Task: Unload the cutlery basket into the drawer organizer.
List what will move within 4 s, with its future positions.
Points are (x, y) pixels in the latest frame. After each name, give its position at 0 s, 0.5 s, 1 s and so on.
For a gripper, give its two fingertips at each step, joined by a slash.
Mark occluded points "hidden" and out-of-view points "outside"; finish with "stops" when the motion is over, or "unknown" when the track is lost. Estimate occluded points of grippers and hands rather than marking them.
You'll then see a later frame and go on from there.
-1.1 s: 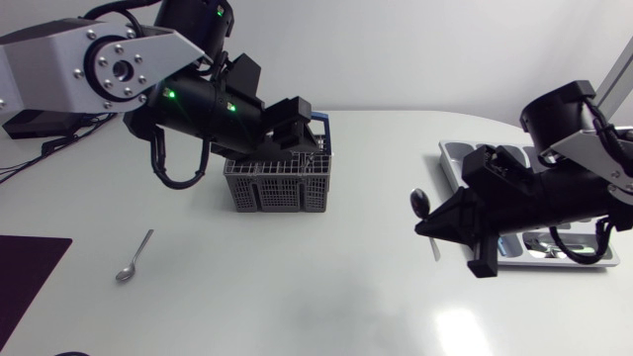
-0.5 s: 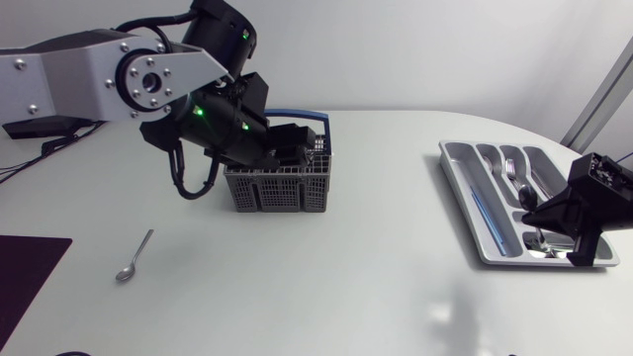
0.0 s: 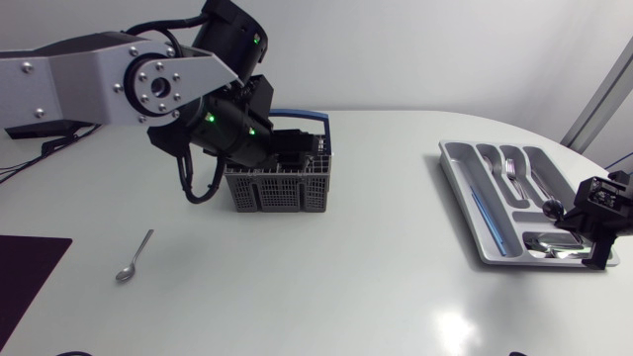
small metal spoon: (566, 225) (561, 246) (555, 246) stops
robot's left gripper: (274, 170)/(306, 172) (271, 169)/(302, 173) (268, 165)/(297, 174) (266, 171)/(295, 185) (250, 166)/(281, 180) (234, 167)/(265, 182) (232, 169)/(263, 184) (221, 167)/(252, 181) (210, 171)/(242, 185)
robot's right gripper: (554, 228)/(554, 227) (561, 253)/(564, 243) (551, 262)/(562, 226) (496, 225)/(512, 191) (419, 180)/(443, 153) (359, 156)/(391, 133) (324, 152)/(359, 135) (309, 155)/(345, 138) (293, 144)/(333, 122)

